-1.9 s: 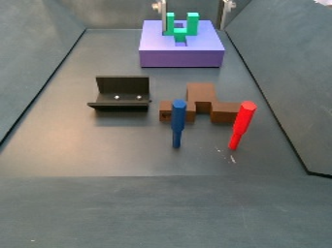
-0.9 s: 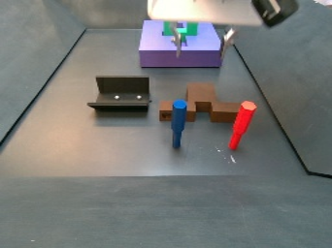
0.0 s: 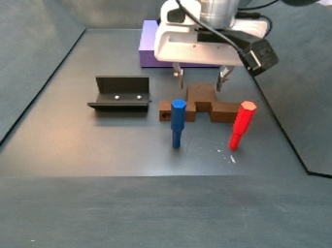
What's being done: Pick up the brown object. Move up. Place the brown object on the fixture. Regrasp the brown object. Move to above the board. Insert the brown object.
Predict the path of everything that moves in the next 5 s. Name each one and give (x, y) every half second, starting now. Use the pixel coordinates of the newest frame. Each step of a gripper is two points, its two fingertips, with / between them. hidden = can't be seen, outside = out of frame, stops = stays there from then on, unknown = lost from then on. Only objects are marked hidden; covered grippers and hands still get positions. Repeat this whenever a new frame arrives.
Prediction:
brown T-shaped block: (201, 104) (201, 104) (201, 104) (201, 103) (202, 99) (203, 90) (203, 81) (197, 69) (178, 58) (158, 48) (150, 45)
gripper: (180, 86)/(215, 89) (182, 92)/(216, 95) (191, 95)/(206, 96) (190, 94)/(205, 95) (191, 92)/(206, 93) (190, 89)/(206, 90) (192, 72)/(208, 73) (185, 60)/(202, 62) (166, 46)/(184, 49) (148, 34)/(166, 37) (139, 25)/(157, 28)

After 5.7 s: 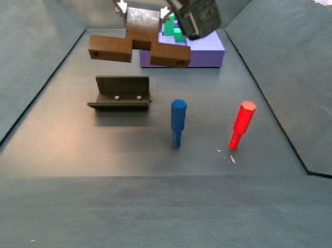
brown T-shaped block: (140, 40) (133, 42) (124, 46) (124, 51) (122, 57) (123, 72) (120, 78) (114, 84) stops
gripper: (132, 24)/(150, 27) (122, 25)/(141, 27) (113, 29)/(131, 29) (114, 33)/(132, 33) (112, 42)/(129, 41) (114, 54)/(131, 55) (110, 63)/(127, 64) (106, 67)/(123, 68) (95, 65)/(132, 67) (80, 35)/(122, 40) (72, 31)/(116, 36)

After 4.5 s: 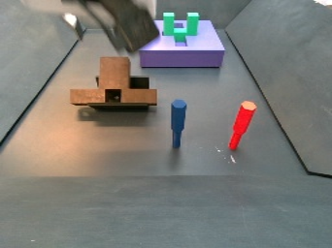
gripper: (80, 35)/(122, 40) (72, 31)/(116, 36) (71, 34)/(114, 37) (70, 32)/(113, 36) (71, 31)/(114, 35) (72, 35)/(115, 38) (76, 42)/(118, 44) (82, 47)/(124, 49) (87, 45)/(128, 47) (93, 43)/(134, 43) (96, 49)/(135, 48)

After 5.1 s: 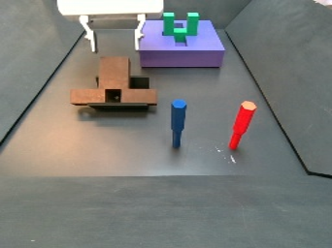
brown T-shaped block: (114, 85) (114, 85) (114, 85) (116, 85) (118, 83) (118, 82) (120, 82) (114, 55) (102, 2) hidden hidden
gripper: (95, 51)/(135, 50) (97, 63)/(135, 62) (97, 70)/(134, 69) (100, 71)/(136, 71) (110, 70)/(126, 70) (111, 69)/(128, 69) (112, 70)/(128, 70) (105, 43)/(124, 43) outside outside outside

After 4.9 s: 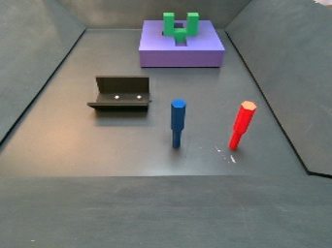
brown T-shaped block: hidden hidden hidden hidden hidden (200, 0) (190, 3) (182, 6) (182, 10) (182, 13) (183, 16)

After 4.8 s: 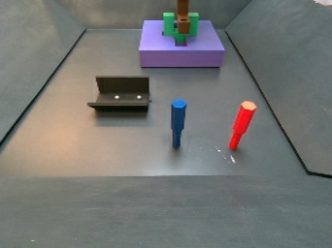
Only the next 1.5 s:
brown T-shaped block: (183, 15) (184, 19) (183, 23) (181, 24)
gripper: outside outside/(180, 2) (179, 6)/(180, 10) (176, 8)/(176, 12)

